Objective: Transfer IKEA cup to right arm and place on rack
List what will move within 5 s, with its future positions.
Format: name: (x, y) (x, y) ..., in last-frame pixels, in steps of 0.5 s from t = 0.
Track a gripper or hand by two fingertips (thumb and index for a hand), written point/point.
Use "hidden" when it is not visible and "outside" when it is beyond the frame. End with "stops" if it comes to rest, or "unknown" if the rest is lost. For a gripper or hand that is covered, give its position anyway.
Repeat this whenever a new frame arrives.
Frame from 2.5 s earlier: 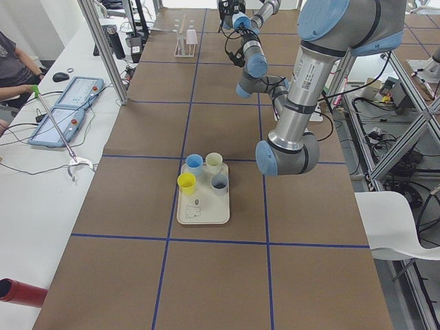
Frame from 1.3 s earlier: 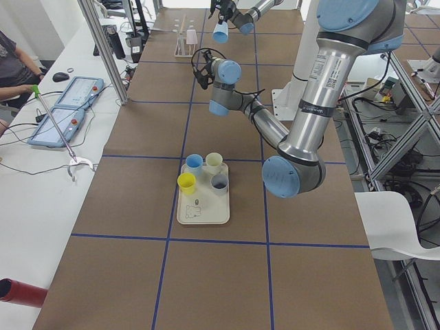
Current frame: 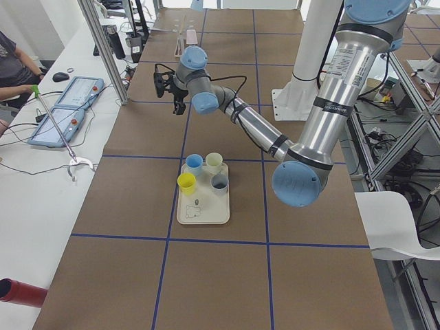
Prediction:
light blue cup: (197, 3) (197, 5) (196, 8) (194, 13) (192, 17) (191, 19) (190, 20) (190, 21) (190, 23) (190, 25) (190, 26)
robot's left gripper: (175, 113)/(171, 94) (173, 120)/(169, 102) (173, 126)/(171, 107) stops
robot's right gripper: (197, 2)/(196, 2) (198, 5)/(197, 3) (195, 9)/(194, 5) (192, 16)/(191, 12) (190, 19)/(190, 15) (189, 22)/(188, 18) (189, 23)/(188, 19) (189, 23)/(188, 19) (189, 23)/(188, 19) (189, 26)/(188, 21) (188, 28)/(187, 23)

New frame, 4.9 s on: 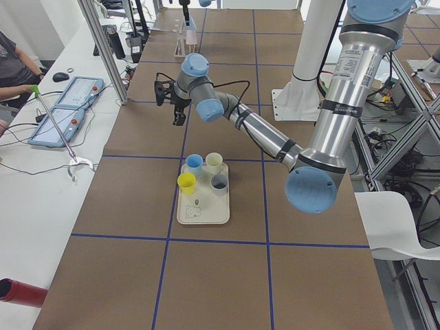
grey cup: (219, 184) (219, 184) (219, 184) (219, 184) (219, 184) (219, 184) (219, 184) (219, 184) (225, 182) (219, 174) (209, 142)
human hand on the right: (43, 74)/(45, 78) (43, 74)/(45, 78) (43, 74)/(45, 78) (43, 74)/(45, 78) (39, 72)/(42, 76) (31, 67)/(35, 72) outside outside outside outside outside
robot's left gripper: (175, 124)/(172, 105) (175, 124)/(172, 105) (175, 124)/(173, 105) (179, 148)/(179, 130) (193, 179)/(194, 161) (209, 193)/(210, 175) (216, 196)/(216, 179) (219, 198)/(220, 183) (225, 188)/(225, 187) (218, 179)/(218, 178) (210, 151)/(209, 150)
robot's right gripper: (188, 27)/(187, 23) (188, 29)/(187, 24) (186, 29)/(185, 23) (186, 26)/(185, 20) (193, 23)/(192, 17) (195, 22)/(194, 17) (195, 22)/(194, 17) (195, 23)/(194, 17) (195, 23)/(194, 17) (195, 23)/(194, 18) (197, 27)/(197, 22)

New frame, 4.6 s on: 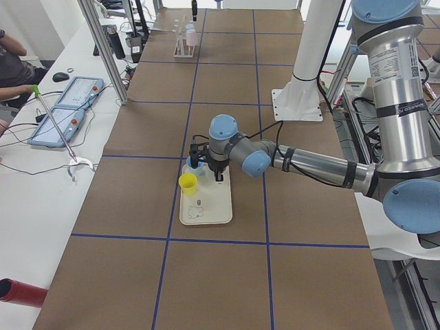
grey cup: (218, 172) (206, 133) (198, 107) hidden hidden (223, 34) (227, 32) (231, 29) (236, 26) (239, 25) (240, 25)
human hand on the right: outside outside outside outside outside outside outside outside (49, 67)/(57, 68) (45, 71)/(52, 72) (39, 78)/(43, 79)
robot's left gripper: (217, 176)/(217, 175) (207, 142)/(207, 141) (209, 97)/(208, 96) (220, 68)/(220, 67) (227, 52)/(227, 52) (228, 43)/(228, 43) (230, 39)/(230, 38) (241, 33)/(240, 33) (244, 30)/(243, 30) stops
robot's right gripper: (195, 23)/(194, 18) (197, 28)/(198, 24) (198, 31)/(201, 32) (207, 28)/(209, 35) (220, 27)/(220, 38) (231, 22)/(230, 37) (235, 17)/(234, 35) (236, 15)/(236, 34) (239, 14)/(238, 34) stops

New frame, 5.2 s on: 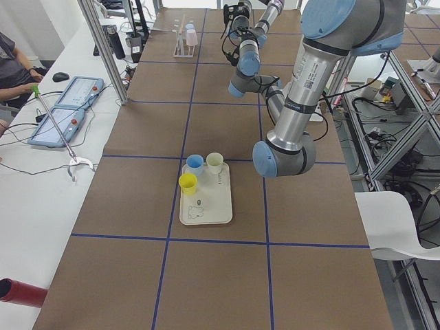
grey cup: (240, 25) (239, 26) (238, 27) (237, 27) (221, 26) (205, 25) (195, 18) (195, 8) stops
robot's left gripper: (247, 30)/(246, 29) (247, 30)/(246, 29) (251, 32)/(243, 24) (241, 47)/(228, 33) (225, 69)/(215, 52) (210, 86)/(202, 68) (194, 100)/(188, 82) (183, 113)/(179, 95) (179, 125)/(177, 107) stops
robot's right gripper: (240, 14)/(239, 32) (240, 16)/(240, 31) (240, 16)/(240, 30) (237, 18)/(236, 32) (223, 32)/(221, 43) (204, 29)/(203, 34) (196, 15)/(195, 15) (197, 7)/(196, 4) (199, 6)/(198, 3) (196, 9)/(196, 6) (194, 13)/(194, 9)

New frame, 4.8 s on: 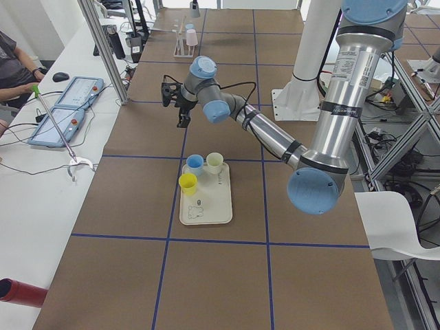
grey cup: (195, 10) (193, 13) (191, 16) (190, 19) (190, 21) (190, 23) stops
robot's left gripper: (179, 126)/(177, 108) (179, 125)/(177, 107) (179, 125)/(177, 107) (179, 125)/(177, 107) (179, 125)/(177, 107) (179, 125)/(177, 107) (180, 128)/(178, 109) (184, 154)/(185, 137) (190, 178)/(190, 161) (190, 190)/(190, 173) (190, 195)/(189, 180)
robot's right gripper: (195, 11)/(194, 7) (193, 14)/(192, 10) (190, 16)/(190, 12) (191, 18)/(190, 14) (191, 21)/(191, 17) (191, 23)/(190, 18) (190, 24)/(189, 19) (190, 23)/(189, 17) (193, 21)/(192, 16) stops

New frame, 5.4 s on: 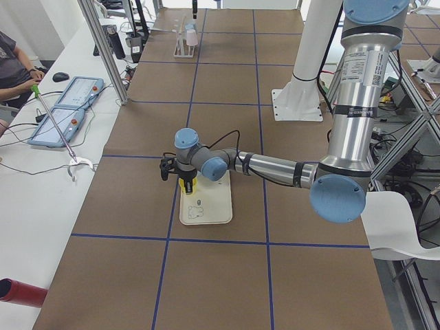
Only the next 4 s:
yellow cup: (188, 184) (182, 173) (177, 161) (185, 122) (198, 76) (212, 54) (221, 37) (222, 30) (223, 22)
robot's left gripper: (189, 195)/(188, 186) (182, 190)/(182, 189) (177, 173)/(177, 173) (183, 130)/(183, 129) (202, 83)/(202, 82) (221, 58)/(221, 57) (228, 42)/(228, 41) (227, 29)/(227, 29) (228, 27)/(228, 26)
robot's right gripper: (195, 21)/(195, 16) (195, 21)/(195, 16) (195, 19)/(194, 15) (194, 21)/(194, 17) (196, 28)/(198, 29) (203, 25)/(205, 31) (212, 14)/(213, 27) (223, 10)/(225, 28) (229, 8)/(231, 27)

